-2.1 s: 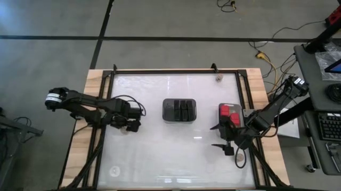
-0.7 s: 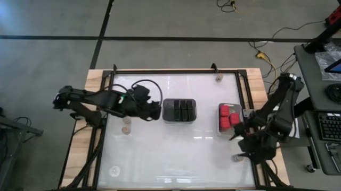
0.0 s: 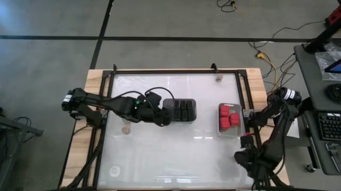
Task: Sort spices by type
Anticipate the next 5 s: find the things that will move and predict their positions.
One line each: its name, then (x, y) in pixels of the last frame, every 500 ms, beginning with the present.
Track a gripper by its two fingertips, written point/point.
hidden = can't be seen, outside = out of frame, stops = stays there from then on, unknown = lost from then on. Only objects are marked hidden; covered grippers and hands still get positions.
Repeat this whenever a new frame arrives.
robot's left gripper: (160, 103)/(167, 107) (161, 105)/(168, 110) (162, 108)/(168, 114) (159, 108)/(165, 115) (153, 104)/(159, 112) (145, 109)/(150, 118) (151, 118)/(153, 128) (146, 121)/(146, 131) (142, 116)/(142, 125) (149, 120)/(148, 132) (164, 132)/(163, 144)
robot's right gripper: (245, 164)/(241, 149) (244, 165)/(244, 151) (238, 164)/(241, 151) (238, 163)/(240, 153) (238, 162)/(241, 155) (239, 165)/(240, 159) (214, 167)/(212, 160) (193, 163)/(188, 159) (179, 154)/(175, 149) (177, 159)/(171, 148) (193, 157)/(191, 144)

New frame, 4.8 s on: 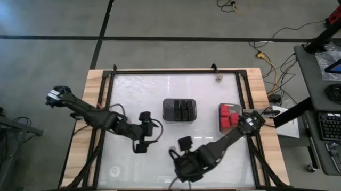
small clear jar of tan spice: (172, 150) (172, 150) hidden hidden hidden hidden hidden hidden hidden hidden (126, 137)
robot's left gripper: (159, 127)/(157, 140) (168, 136)/(167, 148) (174, 145)/(171, 156) (176, 144)/(172, 156) (177, 145)/(173, 153) (176, 146)/(174, 152) (179, 145)/(176, 154) (179, 145)/(178, 154) (178, 146)/(178, 151) (160, 151)/(158, 158) (124, 130)/(124, 137)
robot's right gripper: (185, 164)/(181, 152) (196, 151)/(196, 136) (196, 153)/(196, 137) (195, 153)/(195, 138) (194, 152)/(195, 137) (195, 152)/(195, 137) (195, 153)/(195, 138) (196, 152)/(197, 137) (197, 154)/(198, 139) (197, 157)/(197, 142) (183, 150)/(185, 134)

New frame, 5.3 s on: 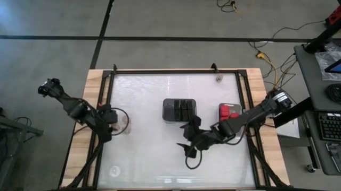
small clear jar of tan spice: (219, 78) (219, 78) (219, 78) (219, 78) (219, 78) hidden hidden hidden hidden (205, 78) (187, 81)
robot's left gripper: (117, 123)/(117, 129) (118, 125)/(118, 131) (119, 128)/(119, 133) (119, 128)/(120, 134) (120, 129)/(120, 135) (119, 127)/(119, 135) (123, 126)/(123, 135) (135, 128)/(134, 138) (139, 130)/(137, 139) (139, 130)/(138, 139) (140, 122)/(140, 132)
robot's right gripper: (177, 143)/(180, 128) (173, 136)/(176, 122) (173, 136)/(176, 121) (173, 136)/(177, 122) (174, 136)/(178, 122) (185, 107)/(194, 99) (207, 84)/(219, 82) (215, 74)/(225, 76) (217, 75)/(223, 77) (209, 76)/(214, 75) (183, 78)/(186, 75)

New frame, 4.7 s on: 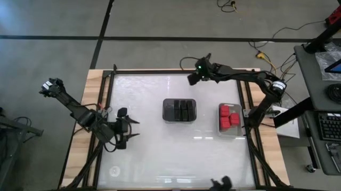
small clear jar of tan spice: (205, 78) (176, 83) (170, 87) (166, 89) (164, 89) (164, 89) (164, 89) (164, 89) (161, 89) (145, 99) (128, 117)
robot's left gripper: (140, 124)/(139, 134) (140, 121)/(141, 130) (141, 110)/(144, 119) (147, 103)/(150, 111) (154, 89)/(156, 97) (162, 83)/(162, 92) (165, 83)/(165, 92) (165, 85)/(166, 91) (164, 85)/(164, 90) (149, 95)/(149, 101) (127, 116)/(128, 122)
robot's right gripper: (195, 75)/(199, 73) (175, 83)/(177, 79) (168, 92)/(169, 87) (164, 91)/(164, 87) (163, 90)/(163, 81) (176, 97)/(176, 88) (185, 104)/(186, 94) (184, 102)/(186, 93) (185, 101)/(186, 93) (182, 104)/(183, 96) (183, 111)/(184, 103)

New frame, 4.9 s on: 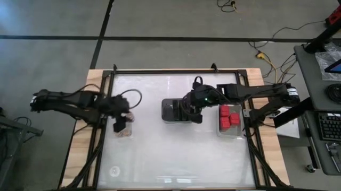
robot's left gripper: (132, 113)/(133, 119) (117, 118)/(119, 123) (118, 117)/(121, 122) (118, 118)/(121, 123) (119, 118)/(122, 123) (120, 119)/(123, 124) stops
robot's right gripper: (183, 109)/(183, 100) (186, 121)/(186, 112) (188, 128)/(188, 119) (191, 133)/(190, 124) (193, 136)/(192, 127) (192, 134)/(192, 125) (191, 132)/(191, 121) (189, 132)/(189, 119) (186, 134)/(186, 119) stops

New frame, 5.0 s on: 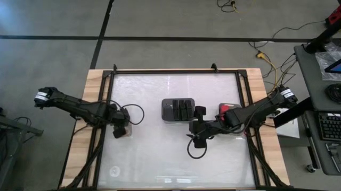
robot's left gripper: (120, 120)/(122, 126) (121, 120)/(122, 125) (121, 120)/(123, 127) (118, 119)/(121, 126) (113, 129)/(116, 134) (112, 127)/(112, 127) (112, 124)/(112, 124) (113, 124)/(113, 124) (123, 122)/(123, 122) (152, 115)/(152, 115) (139, 104)/(139, 104)
robot's right gripper: (186, 134)/(187, 120) (186, 134)/(187, 120) (186, 134)/(187, 120) (185, 133)/(186, 119) (184, 132)/(185, 118) (184, 132)/(185, 117) (185, 132)/(186, 118) (185, 132)/(186, 118) (176, 127)/(177, 113) (178, 104)/(179, 95) (206, 98)/(207, 92)

